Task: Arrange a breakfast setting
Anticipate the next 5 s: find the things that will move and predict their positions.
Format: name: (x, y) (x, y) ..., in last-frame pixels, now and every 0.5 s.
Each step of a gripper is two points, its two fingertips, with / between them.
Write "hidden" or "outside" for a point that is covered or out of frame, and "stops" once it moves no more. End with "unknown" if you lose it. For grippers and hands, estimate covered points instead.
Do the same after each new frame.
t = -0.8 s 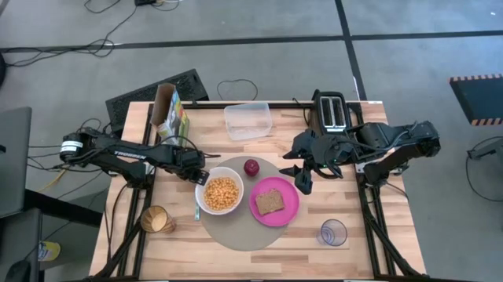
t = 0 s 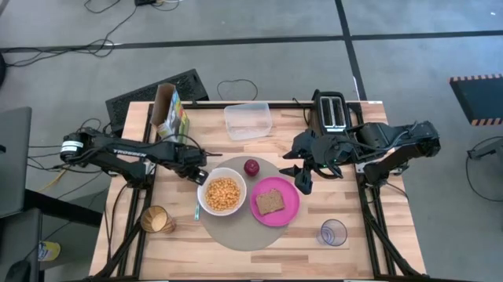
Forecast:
robot's left gripper: (192, 175)/(195, 177) (192, 167)/(195, 169) (210, 160)/(210, 163) (192, 152)/(192, 152) (194, 156)/(194, 156) (197, 157)/(197, 157) (191, 171)/(191, 172) (189, 164)/(189, 164) (196, 170)/(196, 170) stops
robot's right gripper: (280, 171)/(284, 158) (280, 171)/(284, 158) (277, 170)/(280, 157) (285, 163)/(285, 163) (301, 159)/(301, 159) (311, 156)/(311, 154) (318, 154)/(318, 152) (325, 155)/(324, 152) (321, 158)/(321, 155) (316, 174)/(315, 171) (315, 174)/(315, 171)

